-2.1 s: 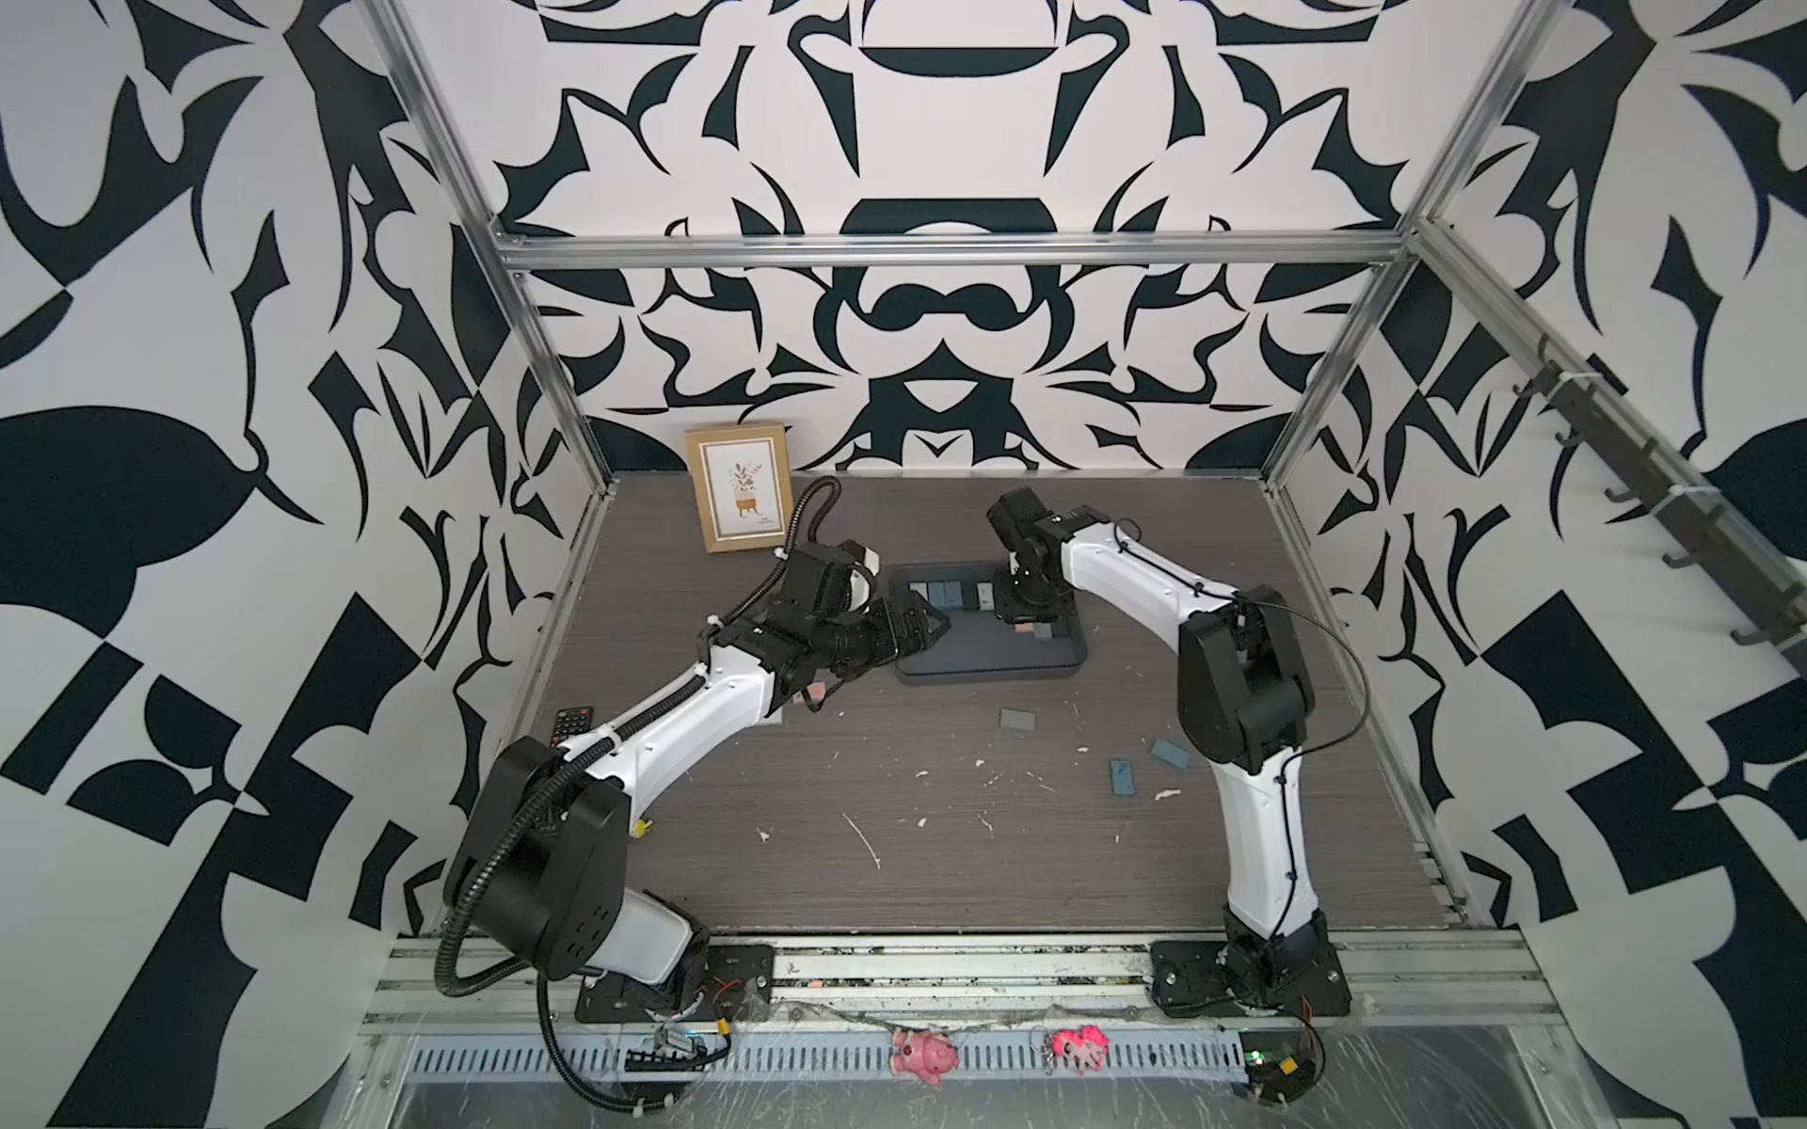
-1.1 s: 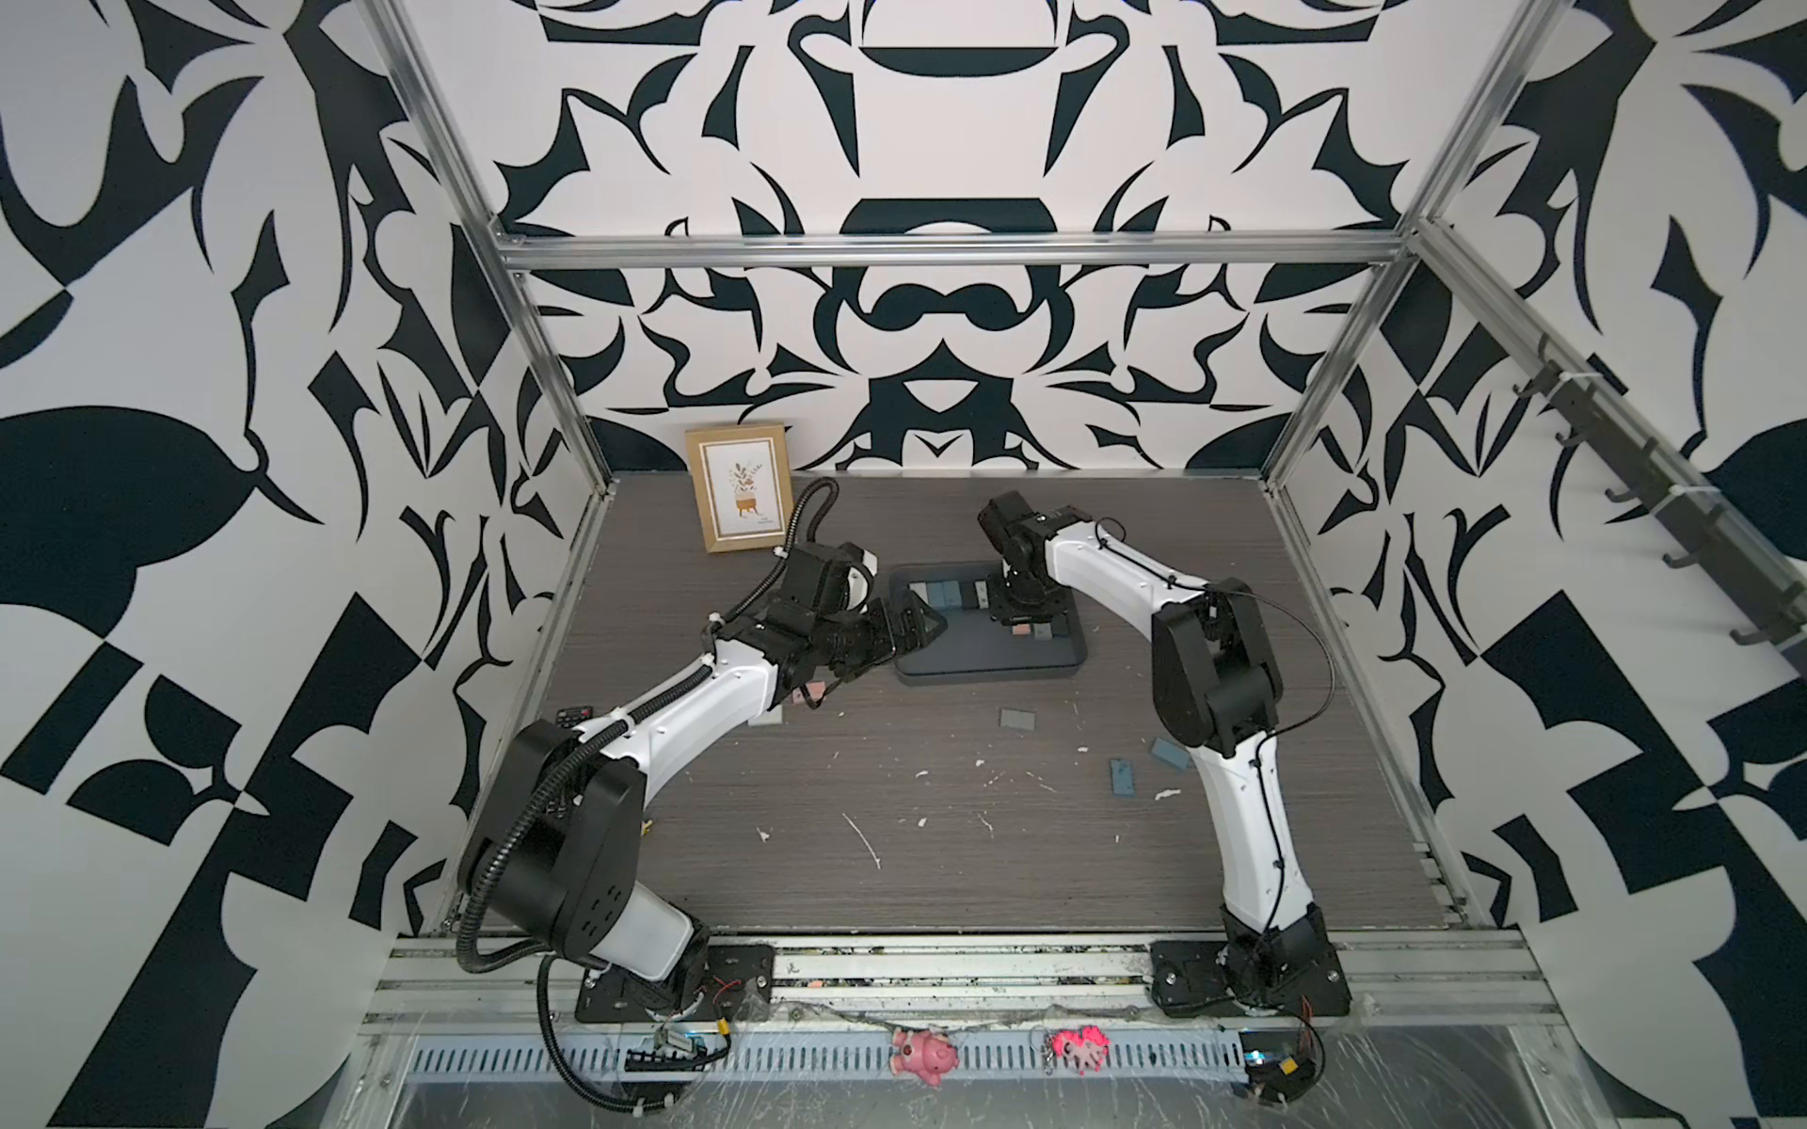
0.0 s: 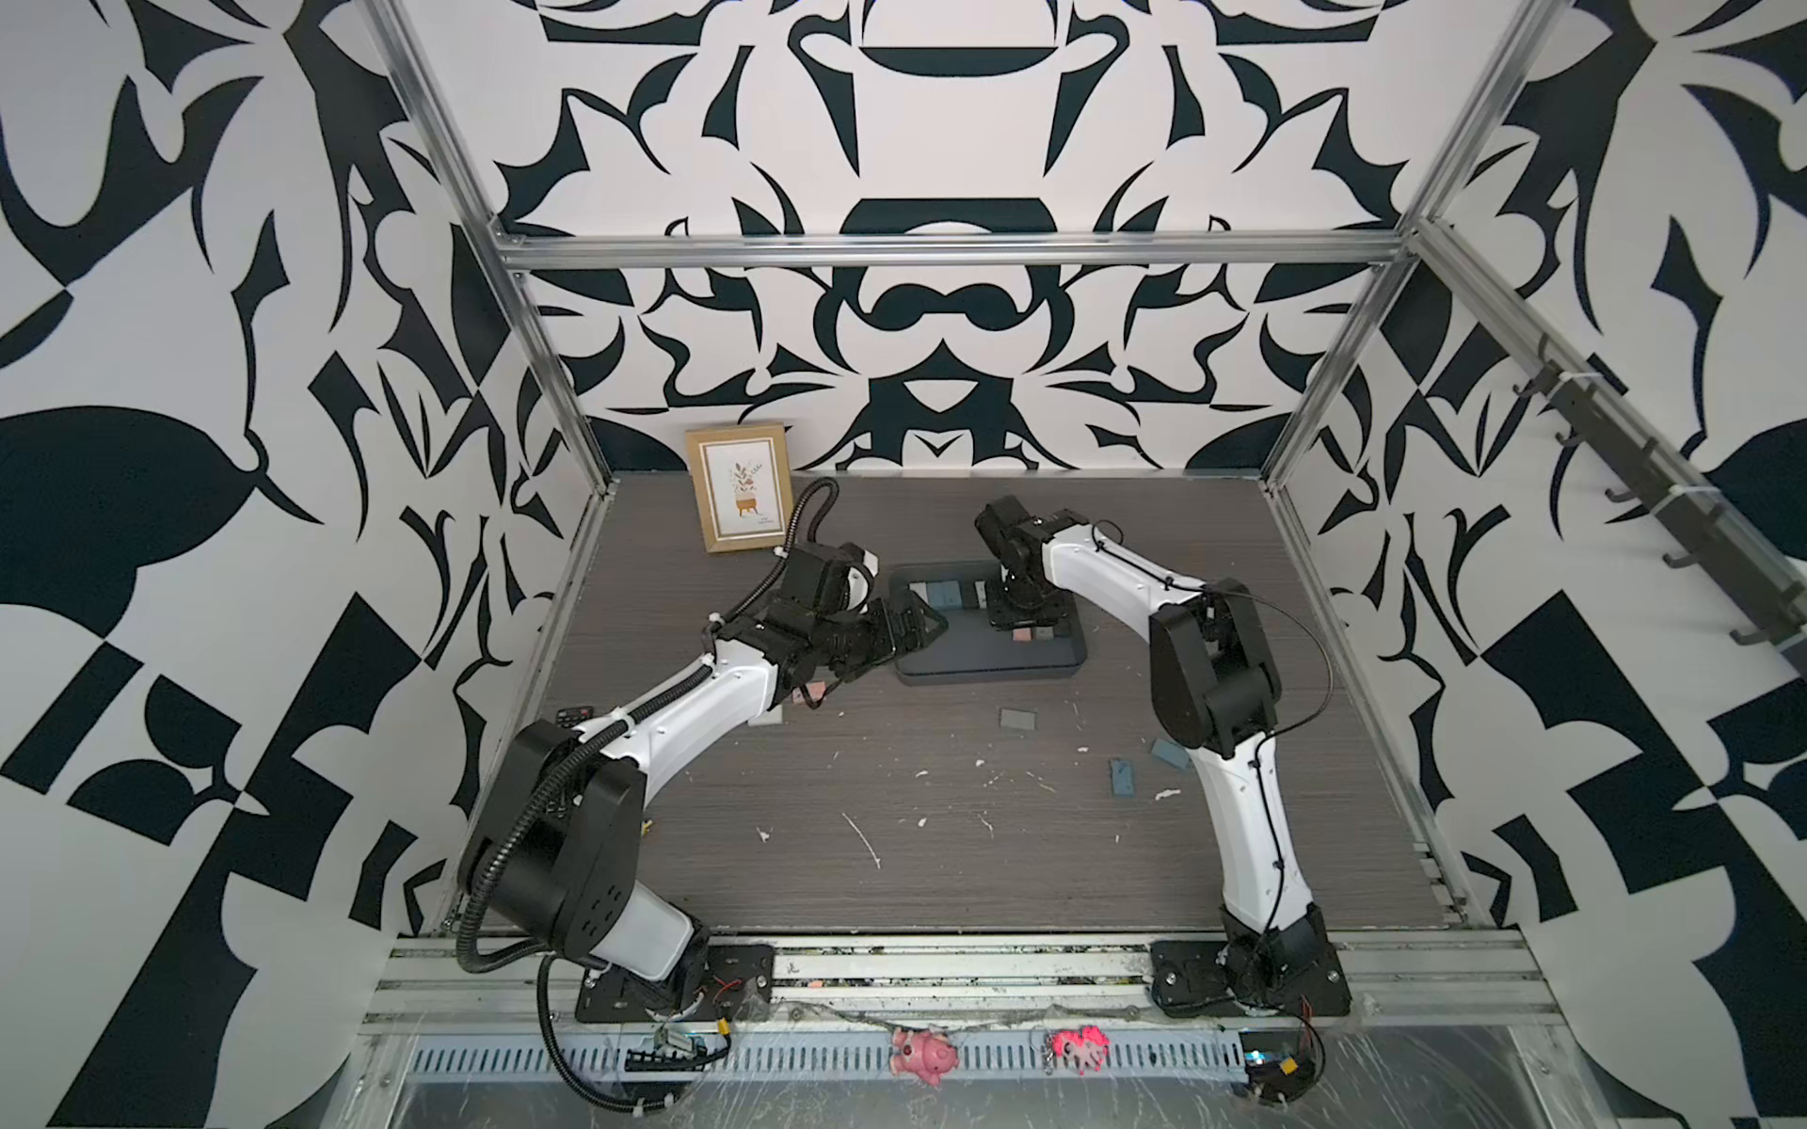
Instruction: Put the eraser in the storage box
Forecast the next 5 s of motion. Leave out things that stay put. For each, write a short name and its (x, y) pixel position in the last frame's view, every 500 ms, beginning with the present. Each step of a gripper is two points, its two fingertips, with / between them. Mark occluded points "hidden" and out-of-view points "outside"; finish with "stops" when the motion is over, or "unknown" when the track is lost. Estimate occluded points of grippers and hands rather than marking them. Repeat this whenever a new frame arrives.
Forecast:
robot's left gripper: (892, 649)/(945, 624) (891, 651)/(944, 625) (842, 637)/(904, 615) (766, 663)/(830, 635) (778, 671)/(838, 643) (792, 670)/(850, 644) (809, 680)/(867, 655) (822, 702)/(881, 677) (818, 727)/(875, 708) (818, 726)/(857, 723) (824, 722)/(842, 724)
robot's right gripper: (1006, 624)/(1033, 621) (1003, 613)/(1032, 610) (1002, 573)/(1043, 570) (994, 597)/(1062, 594) (983, 654)/(1050, 651) stops

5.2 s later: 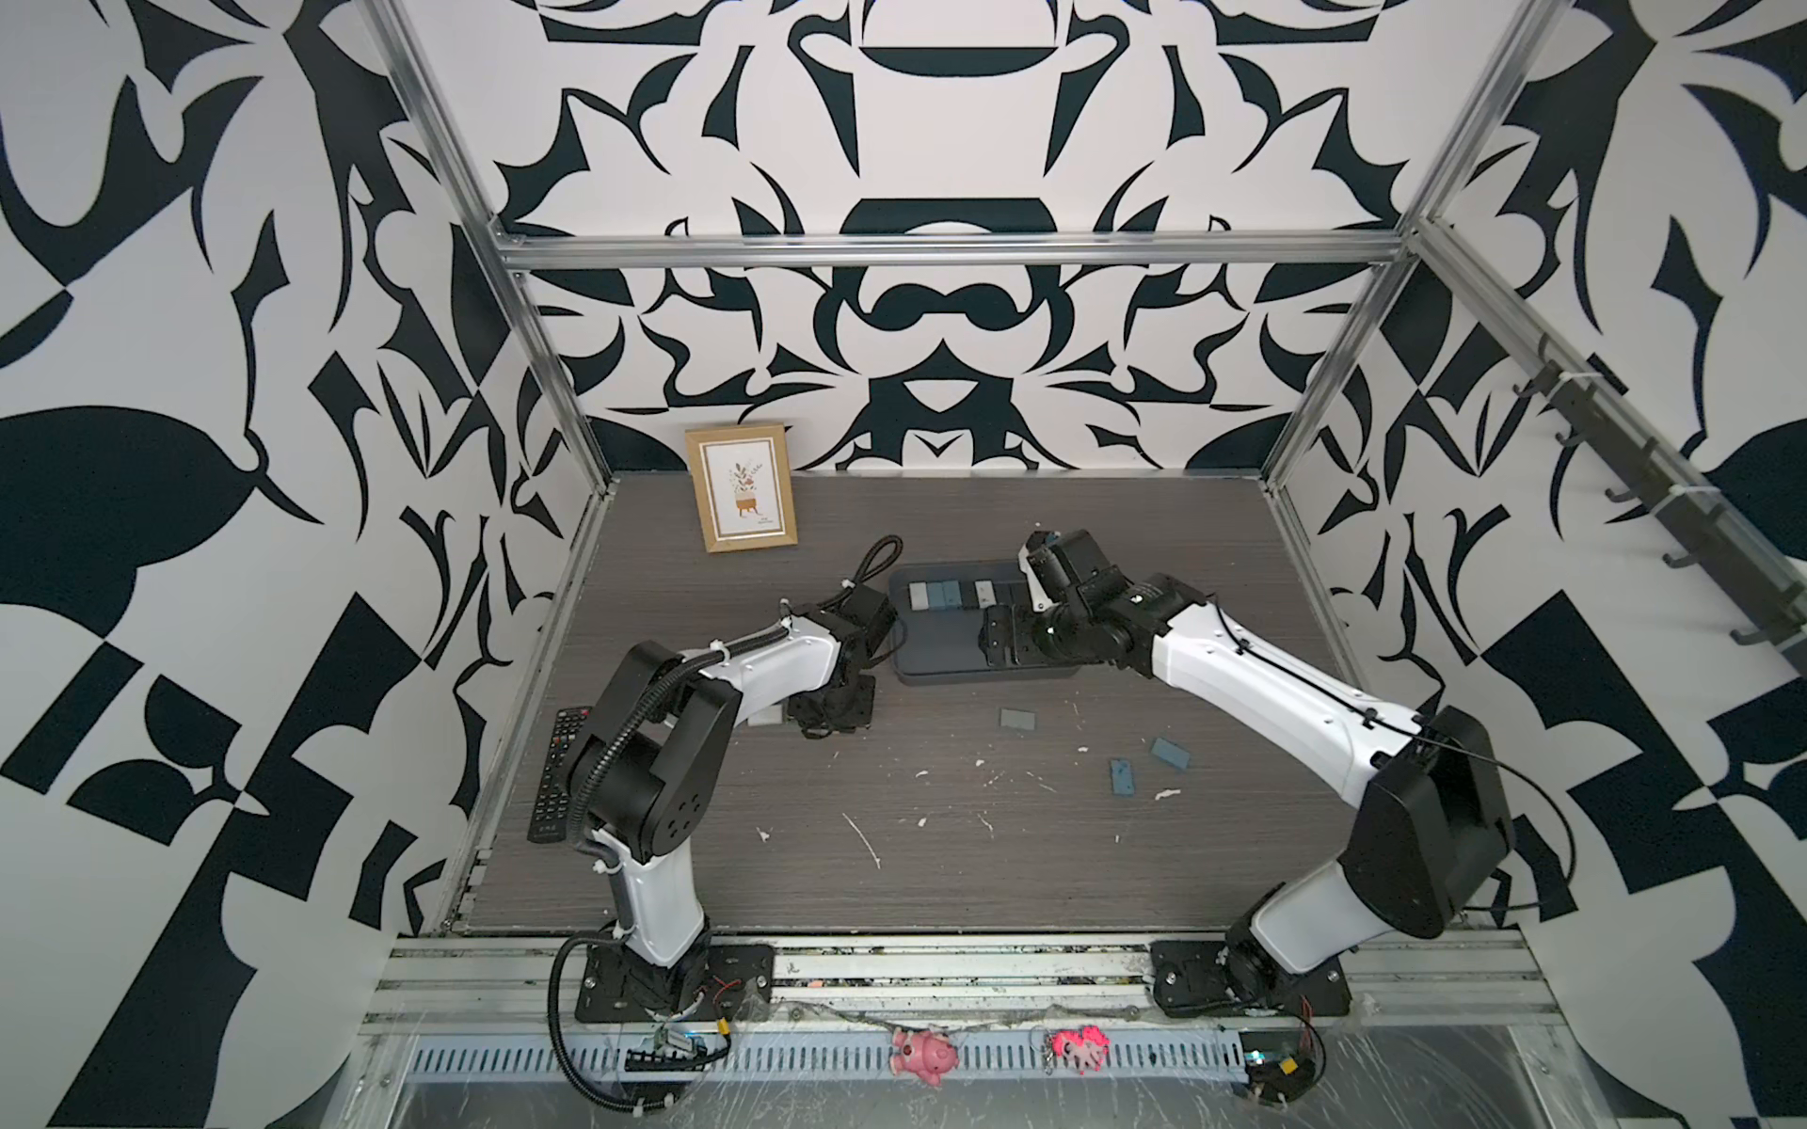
blue eraser: (1169, 751) (1169, 751) (1169, 751) (1169, 751) (1169, 751) (1169, 751) (1169, 751) (1169, 751) (1169, 751) (1141, 758) (1130, 759)
robot's left gripper: (825, 722)/(843, 724) (860, 647)/(877, 648) (917, 602)/(933, 603) (968, 609)/(983, 609) (986, 632)/(1001, 632) (989, 629)/(1010, 629) (991, 629)/(1021, 627) (992, 633)/(1035, 629) (976, 606)/(1043, 601) (962, 630)/(1029, 625) (967, 634)/(1034, 631)
robot's right gripper: (980, 642)/(1048, 641) (1008, 622)/(1077, 626) (1067, 608)/(1134, 622) (1060, 623)/(1126, 636) (1059, 627)/(1125, 638) (1061, 632)/(1126, 644) (1089, 654)/(1158, 671) (1138, 719)/(1208, 748) (1127, 726)/(1193, 756) (1095, 734)/(1160, 763) (1098, 748)/(1159, 770)

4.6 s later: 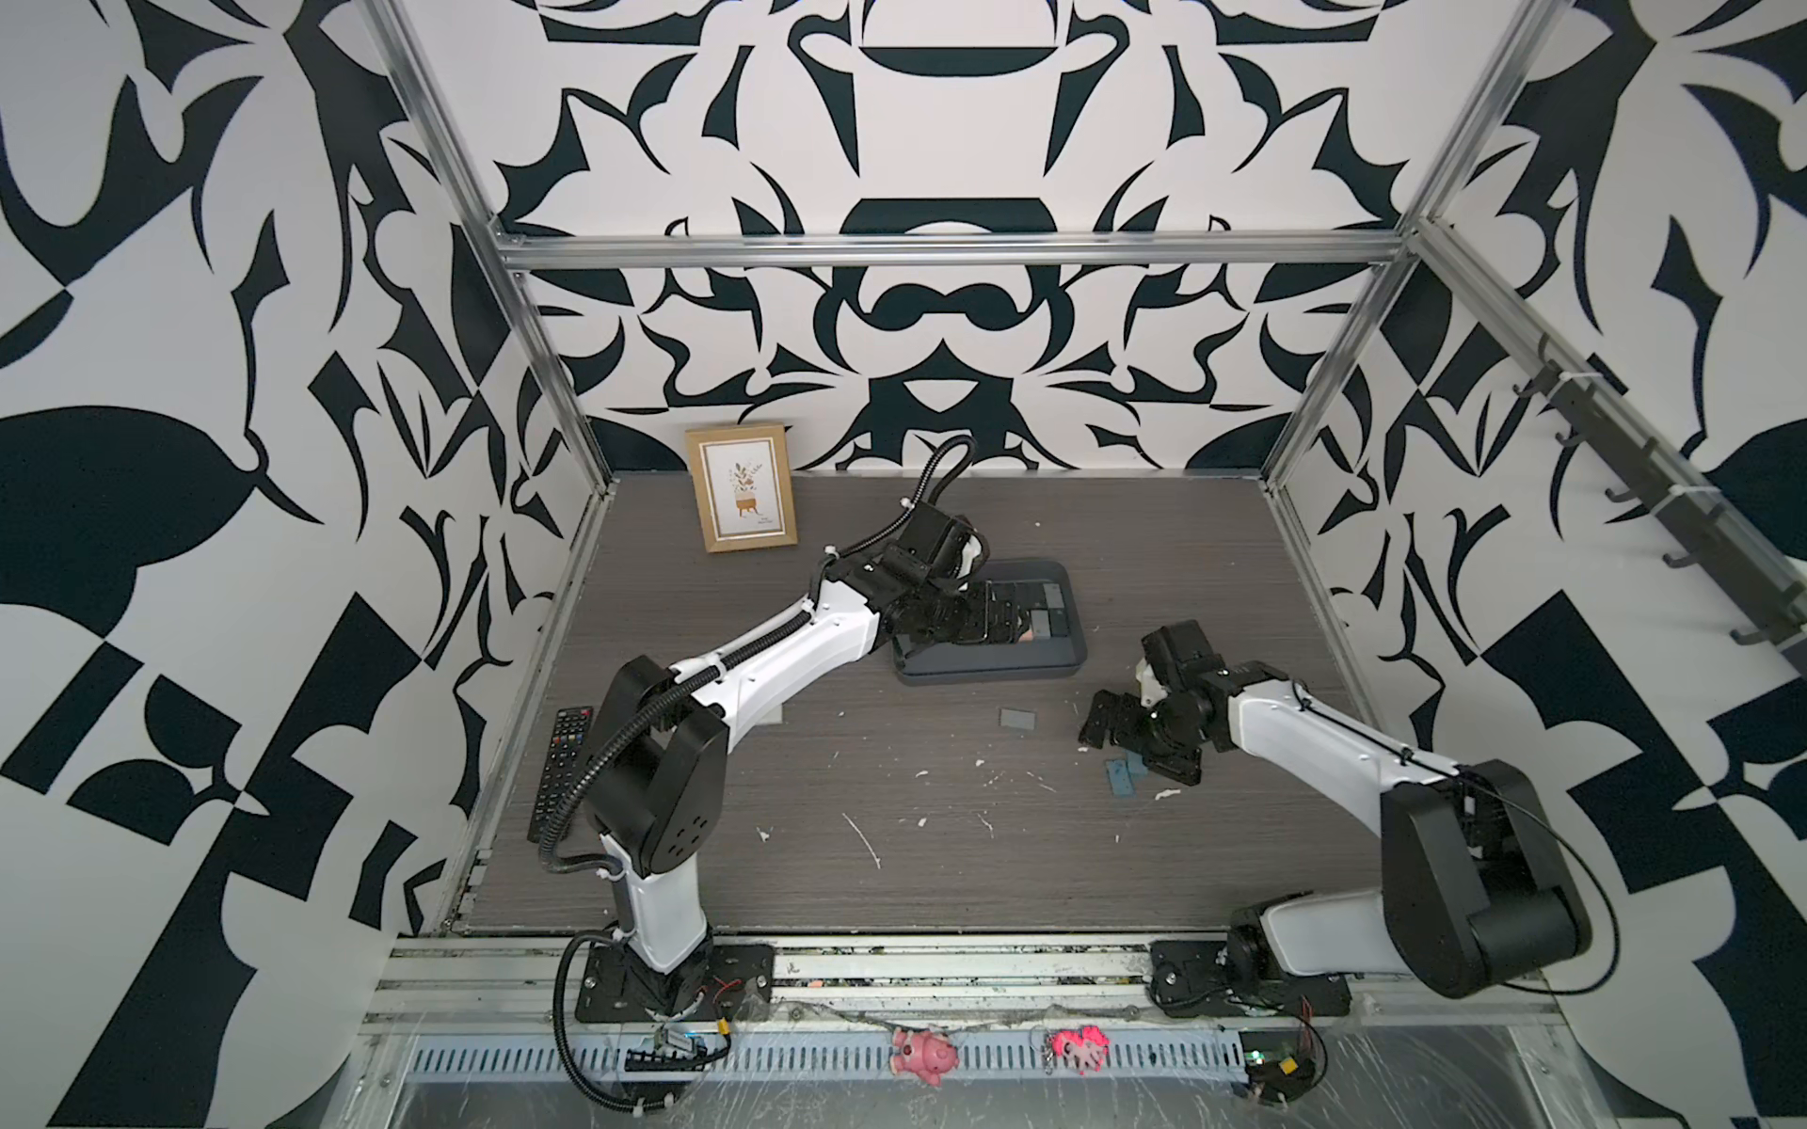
blue eraser: (1135, 759) (1129, 759) (1135, 759) (1070, 705) (1006, 651) (981, 629) (982, 629) (982, 629) hidden hidden hidden
robot's left gripper: (963, 630)/(1029, 626) (968, 636)/(1035, 632) (968, 640)/(1035, 637) (923, 624)/(988, 613) (875, 642)/(934, 621) (873, 641)/(932, 619) (864, 646)/(924, 625) (757, 670)/(822, 640) (748, 741)/(795, 688) (763, 695)/(804, 645) (766, 706)/(816, 682)
robot's right gripper: (1084, 738)/(1149, 766) (1105, 749)/(1157, 767) (1129, 753)/(1144, 758) (1071, 644)/(1086, 646) (971, 621)/(984, 619) (974, 625)/(987, 623) (968, 617)/(991, 612) (959, 598)/(1012, 588) (952, 647)/(1017, 630) stops

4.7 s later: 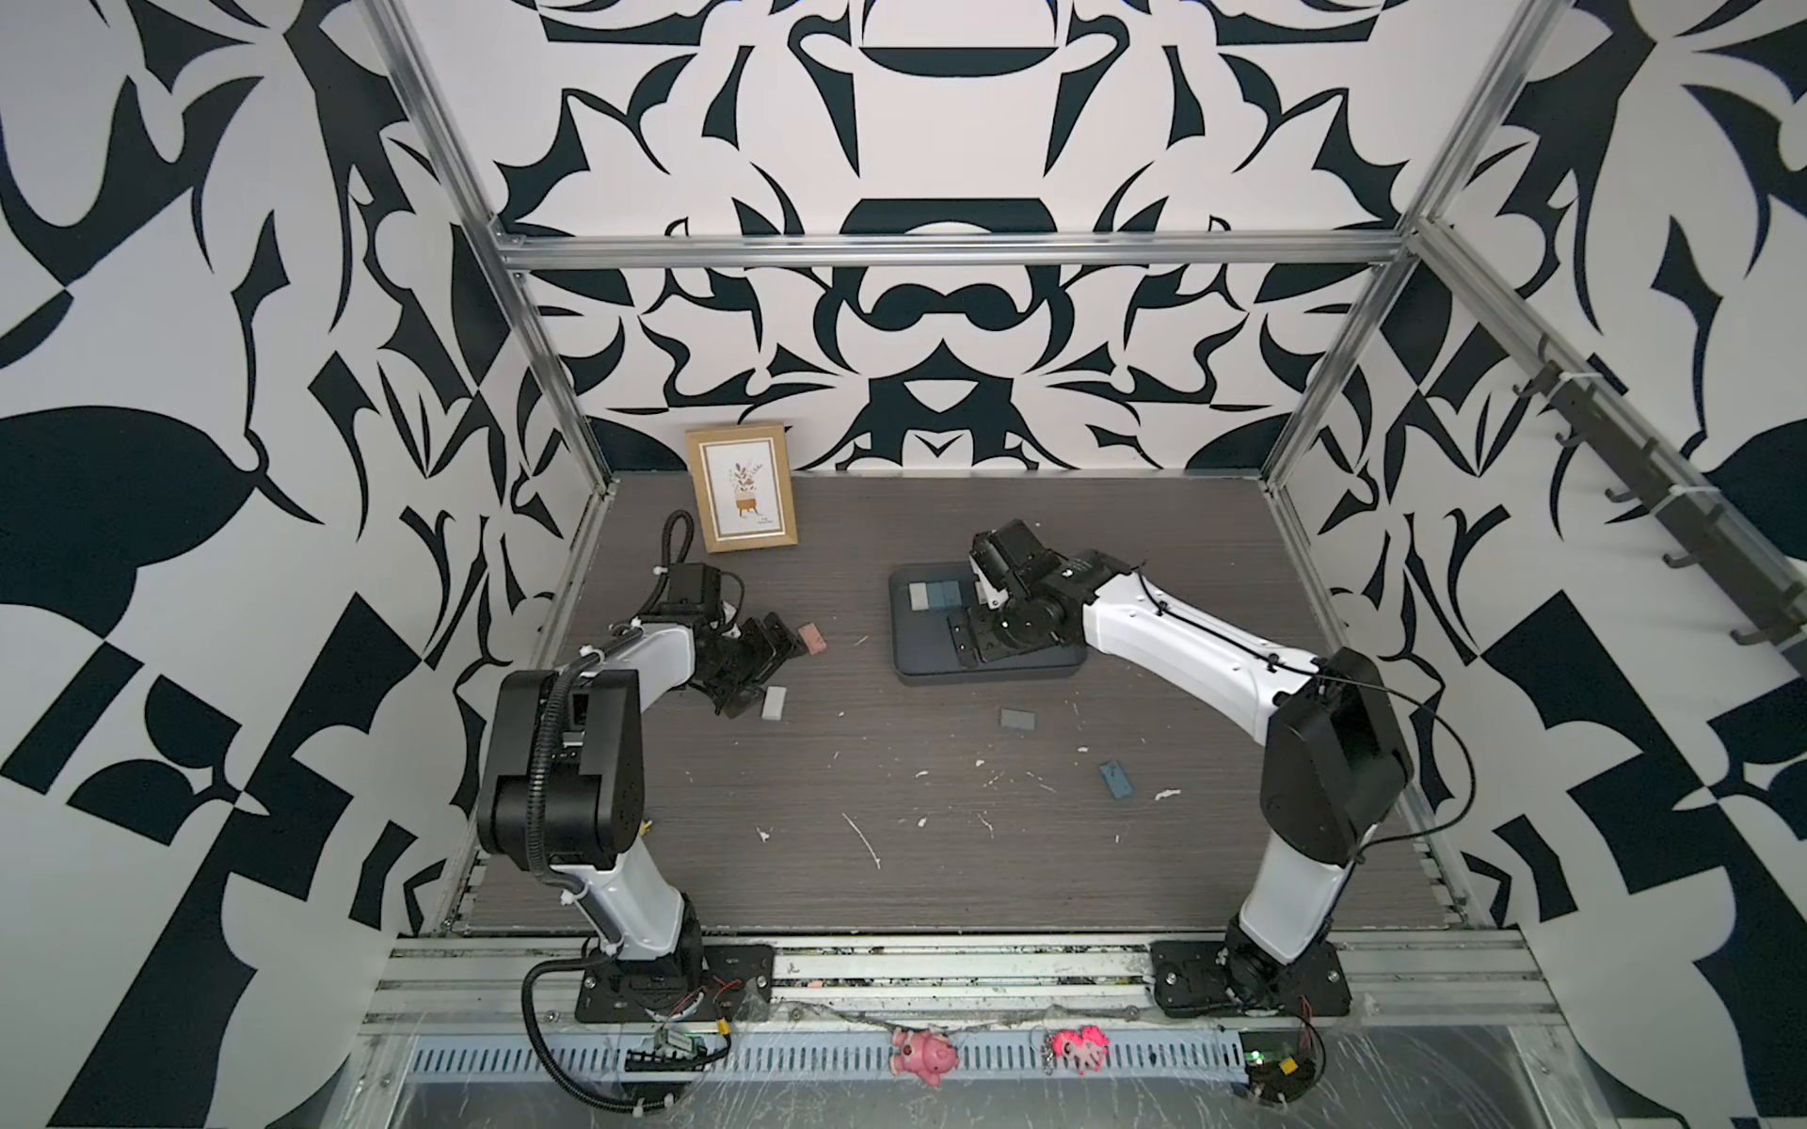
off-white eraser: (774, 703) (777, 706) (779, 708) (815, 676) (895, 626) (957, 624) stops
robot's left gripper: (765, 694)/(807, 651) (762, 707)/(803, 693) (766, 708)/(790, 703) (804, 703)/(821, 700) (909, 591)/(925, 589) (951, 622)/(966, 619) (955, 628)/(970, 626) (963, 622)/(979, 619) (960, 627)/(975, 625) (950, 629)/(974, 626) (945, 619)/(993, 609)
robot's right gripper: (957, 648)/(1023, 631) (953, 645)/(1020, 630) (953, 642)/(1020, 629) (975, 627)/(1043, 620) (1046, 610)/(1114, 618) (1062, 634)/(1130, 645) (1060, 647)/(1127, 658) (1063, 665)/(1130, 676) (1063, 665)/(1130, 677) (1056, 670)/(1124, 678) (1028, 708)/(1096, 700)

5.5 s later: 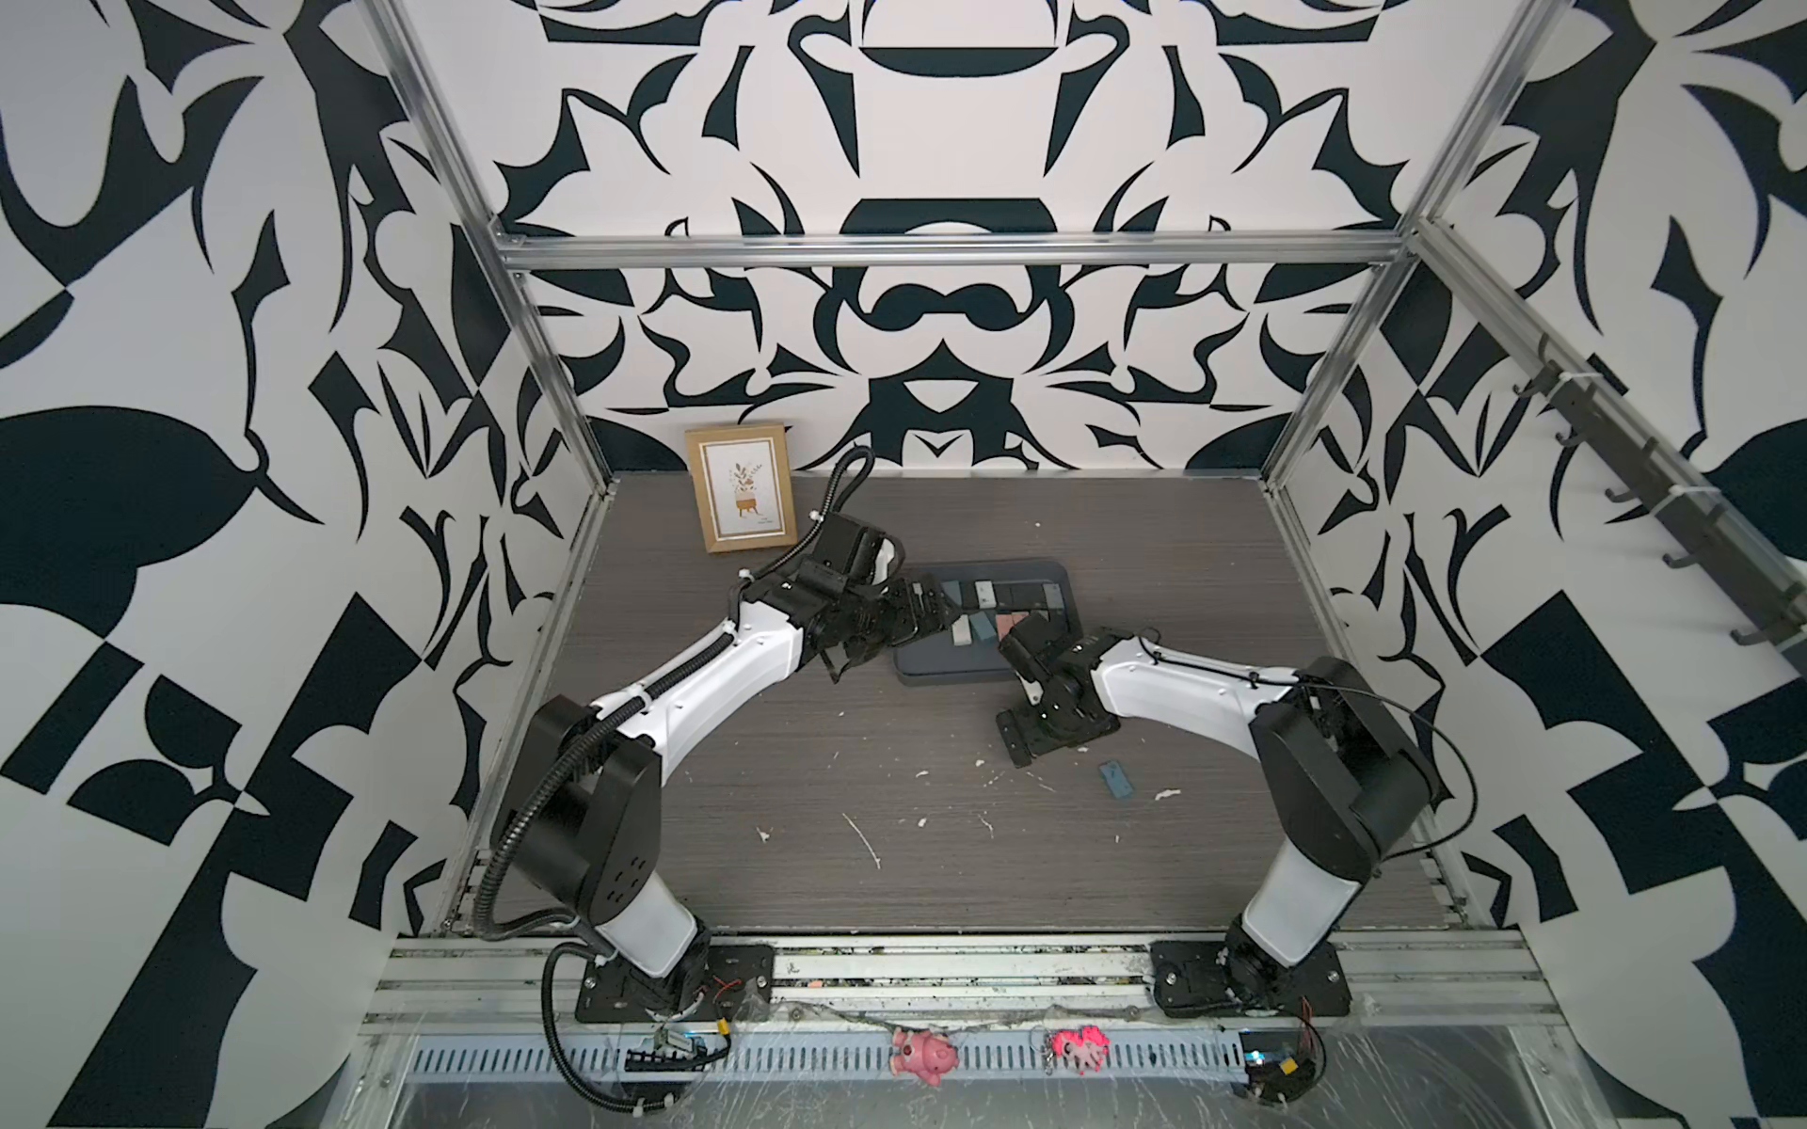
robot's left gripper: (899, 640)/(960, 615) (895, 660)/(954, 633) (898, 659)/(957, 632) (899, 660)/(957, 633) (900, 659)/(958, 632) (891, 658)/(948, 629) (853, 654)/(902, 616) (844, 654)/(891, 613) (842, 652)/(887, 611) (804, 660)/(856, 620) (720, 690)/(777, 645)
robot's right gripper: (1018, 751)/(1080, 728) (999, 719)/(1041, 702) (1005, 718)/(1033, 708) (1008, 727)/(1040, 716) (1011, 737)/(1037, 728) (1016, 723)/(1029, 719) (946, 633)/(959, 631) (924, 639)/(937, 639) (920, 637)/(941, 636) (917, 634)/(947, 631) (881, 594)/(939, 585)

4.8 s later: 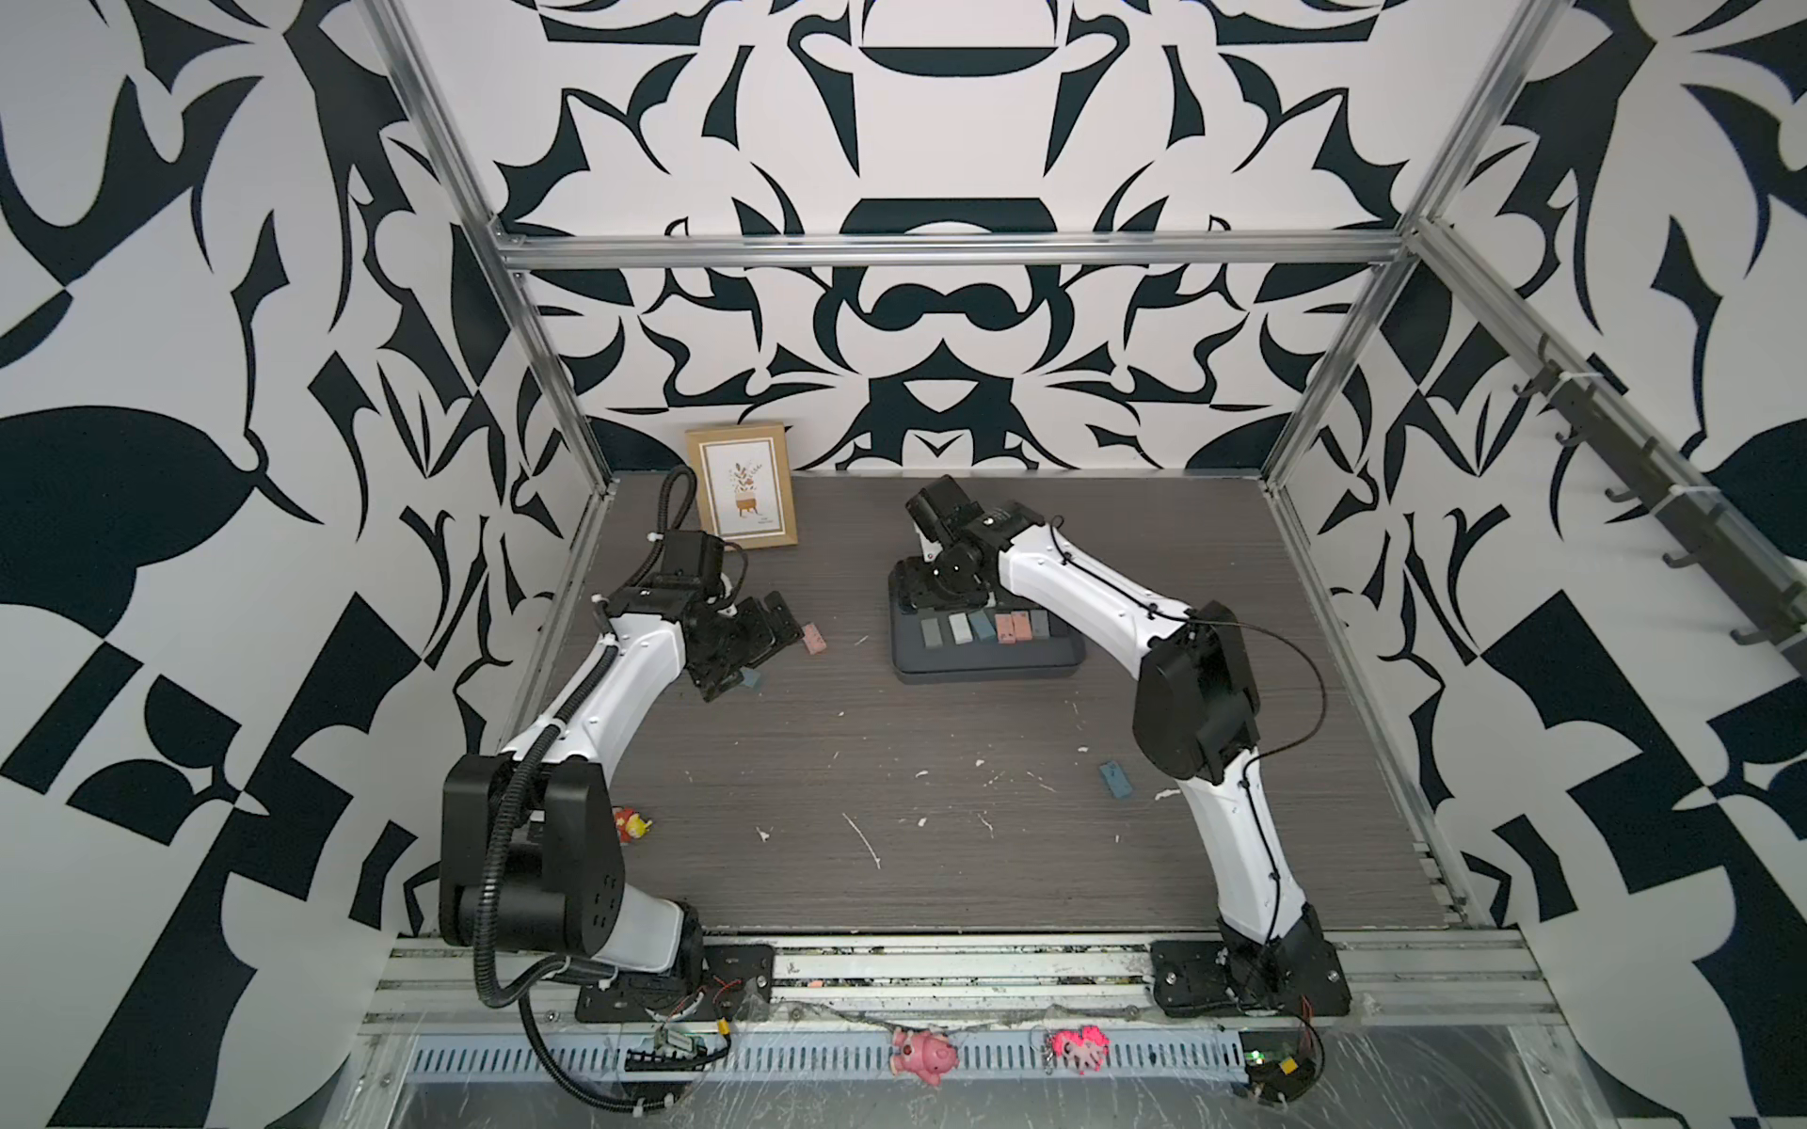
blue eraser: (745, 680) (745, 677) (745, 670) (747, 669) (748, 669) (751, 669) (754, 666) hidden hidden hidden (912, 631)
robot's left gripper: (742, 675)/(800, 634) (723, 710)/(773, 666) (729, 667)/(759, 645) (733, 658)/(760, 649) (732, 664)/(762, 655) (743, 678)/(765, 672) (774, 659)/(789, 655) (877, 595)/(893, 593) (923, 624)/(938, 623) (907, 631)/(922, 631) (903, 634)/(919, 633)
robot's right gripper: (897, 602)/(944, 598) (881, 638)/(945, 618) (906, 648)/(971, 626) (912, 645)/(977, 621) (916, 646)/(981, 622) (921, 650)/(987, 626) (940, 641)/(1007, 620) (1014, 629)/(1083, 624) (1027, 639)/(1096, 637) stops

